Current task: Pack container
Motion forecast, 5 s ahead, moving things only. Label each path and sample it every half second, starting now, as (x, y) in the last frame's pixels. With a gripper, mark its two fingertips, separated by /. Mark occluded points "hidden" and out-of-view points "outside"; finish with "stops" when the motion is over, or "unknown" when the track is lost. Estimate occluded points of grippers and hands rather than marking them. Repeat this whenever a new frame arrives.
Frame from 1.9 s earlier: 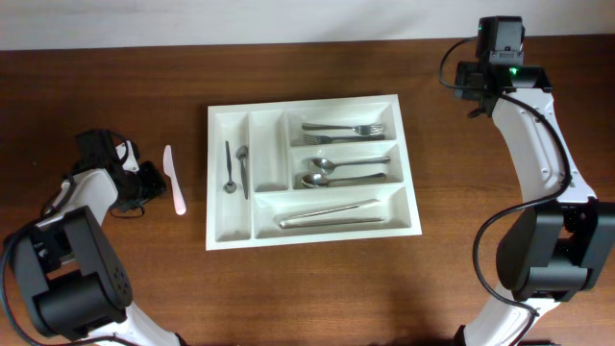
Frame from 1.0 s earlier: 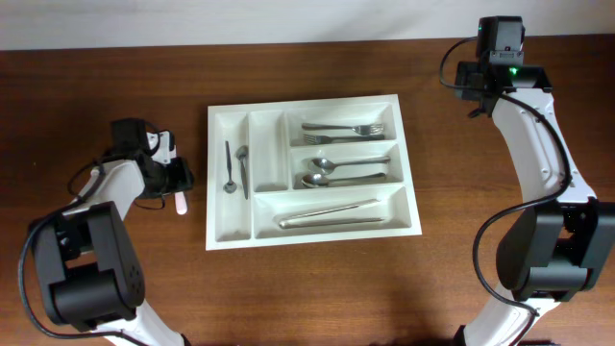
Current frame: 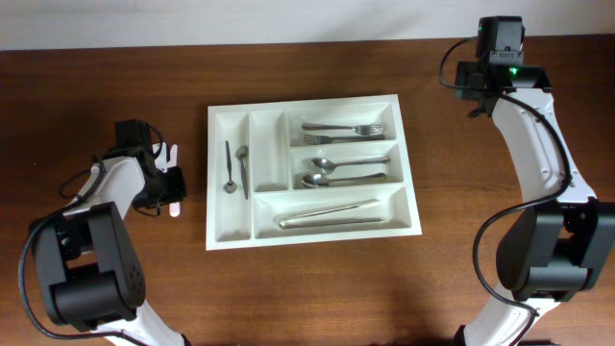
pale pink plastic knife: (173, 181) (169, 181) (168, 181) (166, 167) (174, 139) (229, 121) (267, 130) (269, 149) (275, 157) stops
robot's left gripper: (168, 200)/(179, 197) (171, 200)/(173, 200) (170, 201)/(174, 200) (168, 188)/(172, 187) (169, 153)/(173, 151) (238, 136)/(242, 136) (272, 145)/(277, 144) (271, 165)/(276, 164) (261, 166)/(283, 160) (241, 162)/(270, 151) (173, 143)/(220, 123)

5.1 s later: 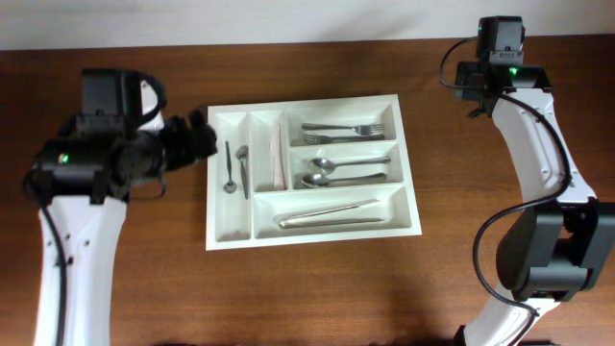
robot's left gripper: (166, 157)/(215, 138) (132, 146)/(198, 158) (175, 204)/(229, 225) (172, 229)/(224, 237) (173, 235)/(222, 239) stops
robot's right gripper: (474, 81)/(524, 86) (474, 81)/(524, 86) (474, 81)/(524, 86) (474, 81)/(524, 86) (474, 81)/(524, 86) (474, 81)/(524, 86) (474, 81)/(524, 86) (489, 39)/(554, 49) (495, 133)/(562, 146) (479, 233)/(539, 245) (442, 210)/(495, 212)

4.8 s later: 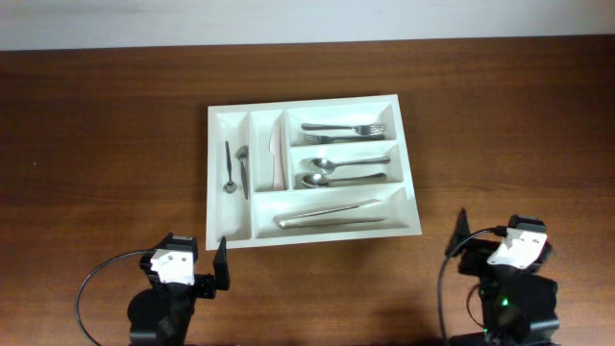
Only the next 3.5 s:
robot's right gripper: (460, 209)/(517, 217) (433, 215)/(484, 215) (427, 212)/(476, 210) stops

